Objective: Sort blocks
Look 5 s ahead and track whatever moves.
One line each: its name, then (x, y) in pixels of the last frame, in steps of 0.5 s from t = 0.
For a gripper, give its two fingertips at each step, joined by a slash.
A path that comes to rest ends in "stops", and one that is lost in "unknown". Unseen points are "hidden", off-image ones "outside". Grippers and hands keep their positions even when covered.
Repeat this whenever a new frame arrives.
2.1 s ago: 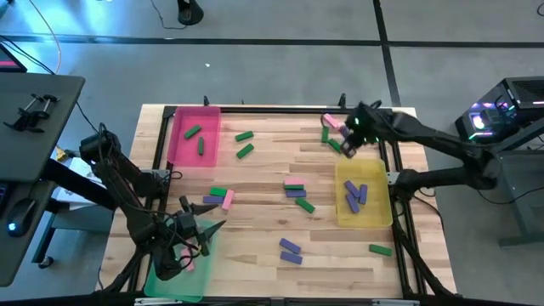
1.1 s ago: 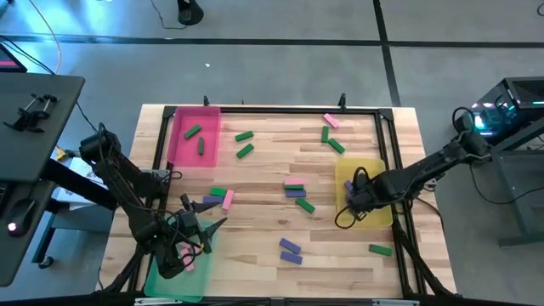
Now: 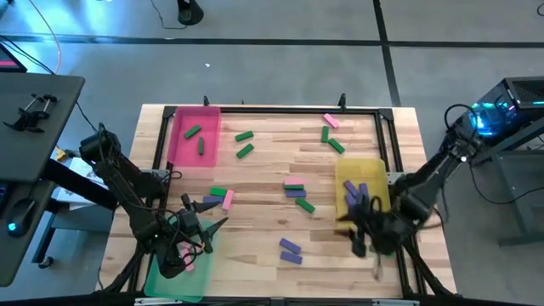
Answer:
green block: (380, 250) hidden hidden hidden hidden (334, 257) (292, 251) (288, 250) (287, 245) (288, 243) (289, 239)
robot's left gripper: (221, 203)/(228, 217) (222, 203)/(229, 217) (223, 200)/(231, 214) (223, 200)/(231, 214) (223, 201)/(231, 215) (231, 207)/(239, 220) (276, 235)/(276, 252) (292, 239)/(289, 258) (292, 238)/(290, 257) (293, 243)/(292, 250) (292, 231)/(292, 236)
robot's right gripper: (334, 232)/(336, 222) (368, 270)/(369, 261) (381, 256)/(383, 247) (360, 266)/(361, 256) (361, 260)/(360, 251) (329, 256)/(329, 252) (289, 252)/(288, 247) (287, 250)/(286, 245) (286, 242)/(286, 237) (286, 244)/(286, 238) (288, 235)/(289, 226)

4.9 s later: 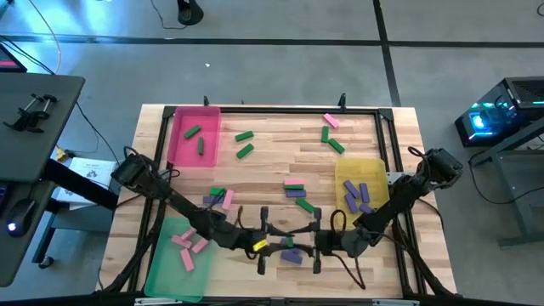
green block: (289, 242) hidden hidden (205, 129) (206, 130) hidden (207, 130) stops
green block: (305, 205) (305, 205) (305, 205) (305, 205) (305, 205) (305, 205) (305, 205) (305, 205) (303, 205) (297, 215) (289, 230)
robot's left gripper: (294, 238)/(294, 243) (248, 167)/(251, 170) (207, 120)/(210, 122) (205, 126)/(209, 128) (203, 117)/(211, 123) (229, 120)/(236, 128) (253, 188)/(255, 198) (259, 207)/(261, 218) (261, 205)/(263, 216) (261, 201)/(264, 211) (271, 216)/(271, 227)
robot's right gripper: (287, 242)/(287, 233) (294, 236)/(296, 227) (295, 239)/(296, 230) (295, 240)/(296, 231) (295, 240)/(297, 231) (297, 238)/(298, 229) (297, 224)/(300, 214) (309, 211)/(314, 201) (309, 212)/(312, 207) (302, 220)/(303, 216) (287, 237)/(288, 232)

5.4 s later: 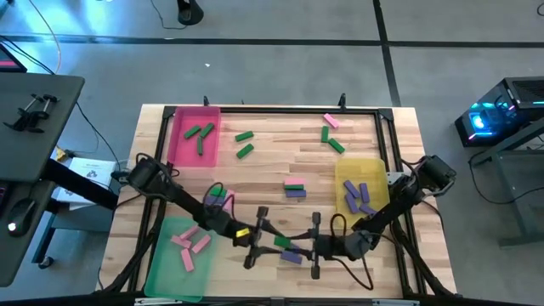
green block: (282, 242) (283, 242) (284, 239) (264, 204) (237, 156) hidden hidden hidden (209, 141) stops
robot's left gripper: (287, 238)/(284, 252) (291, 232)/(288, 250) (291, 235)/(289, 247) (285, 219)/(285, 224) (224, 139)/(227, 142) (199, 134)/(203, 136) (202, 133)/(210, 138) (216, 133)/(224, 140) (246, 169)/(251, 180) (255, 191)/(259, 203) (255, 193)/(260, 205)
robot's right gripper: (284, 246)/(285, 240) (287, 244)/(288, 239) (287, 243)/(288, 238) (289, 237)/(292, 227) (290, 234)/(293, 225) (290, 236)/(293, 226) (290, 237)/(292, 227) (290, 236)/(293, 226) (290, 223)/(293, 216) (296, 203)/(298, 196) (299, 224)/(298, 216)

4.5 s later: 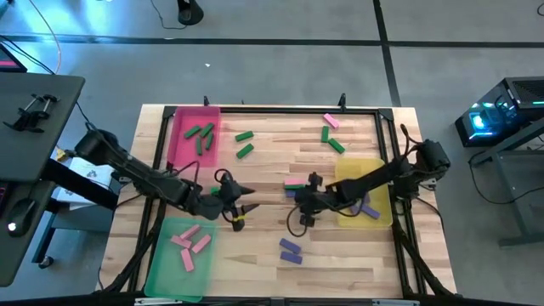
purple block: (296, 194) (296, 195) (296, 196) (295, 201) (311, 197) (343, 185) (351, 187) hidden hidden hidden hidden
robot's right gripper: (296, 203)/(298, 196) (299, 224)/(298, 216) (298, 200)/(299, 192) (301, 203)/(302, 196) (306, 199)/(307, 197) (358, 183)/(360, 182) (364, 187)/(366, 187) (360, 187)/(362, 186) (362, 184)/(368, 179) (344, 188)/(349, 182) (315, 207)/(319, 199)

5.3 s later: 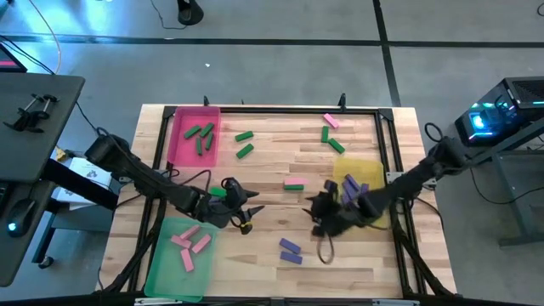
green block: (294, 187) (294, 187) (286, 194) hidden hidden hidden hidden (280, 212) stops
robot's right gripper: (303, 207)/(306, 199) (302, 194)/(303, 187) (297, 200)/(297, 197) (292, 211)/(292, 207) (271, 219)/(272, 206) (272, 213)/(277, 201) (278, 216)/(281, 205) (281, 221)/(286, 210) (283, 212)/(288, 202) (283, 220)/(288, 210) (287, 215)/(288, 210)

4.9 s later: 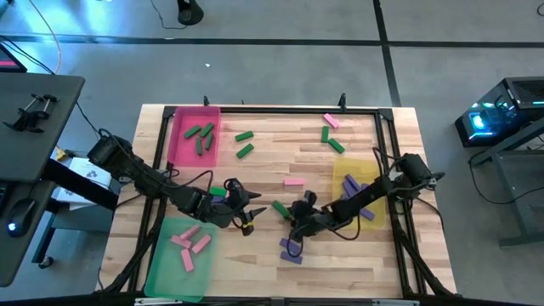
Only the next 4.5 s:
green block: (281, 209) (281, 218) (283, 224) (285, 228) (284, 229) (284, 230) (252, 182) hidden hidden hidden
robot's left gripper: (262, 195)/(266, 207) (273, 214)/(274, 228) (280, 221)/(279, 235) (281, 222)/(280, 237) (282, 224)/(280, 234) (281, 226)/(280, 231) (248, 179)/(250, 183) (202, 140)/(206, 142) (202, 134)/(206, 136) (198, 130)/(207, 135)
robot's right gripper: (286, 216)/(289, 209) (289, 224)/(290, 220) (293, 230)/(294, 226) (293, 231)/(294, 227) (293, 232)/(293, 228) (293, 235)/(293, 230) (298, 241)/(299, 229) stops

